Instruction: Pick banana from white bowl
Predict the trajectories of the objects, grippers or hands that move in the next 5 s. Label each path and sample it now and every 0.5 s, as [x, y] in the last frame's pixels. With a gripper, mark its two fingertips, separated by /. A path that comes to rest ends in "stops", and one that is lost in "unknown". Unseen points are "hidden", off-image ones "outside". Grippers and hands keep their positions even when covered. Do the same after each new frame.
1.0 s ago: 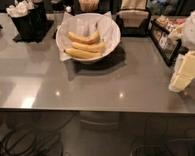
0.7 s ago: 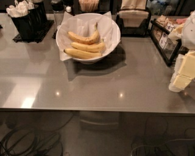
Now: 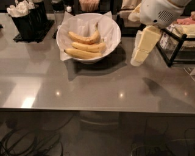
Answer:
robot gripper with cream fingers: [135, 64]/[129, 18] [128, 56]/[128, 14] [116, 44]/[117, 7] [116, 38]/[117, 2] [109, 37]/[110, 4] [100, 38]/[99, 10] [94, 38]/[94, 19] [91, 44]/[92, 25] [89, 49]/[90, 29] [89, 49]/[90, 35] [89, 50]/[91, 36]

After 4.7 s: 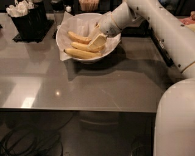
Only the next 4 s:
yellow banana: [89, 47] [89, 47] [88, 47] [88, 48] [88, 47] [88, 47] [89, 44] [91, 39] [92, 34]
robot gripper with cream fingers: [89, 49]/[90, 36] [89, 50]/[91, 36] [88, 51]/[92, 36] [88, 52]/[91, 38] [88, 51]/[89, 42] [87, 50]/[89, 42] [89, 46]/[90, 38] [92, 41]/[93, 33] [96, 38]/[97, 28]

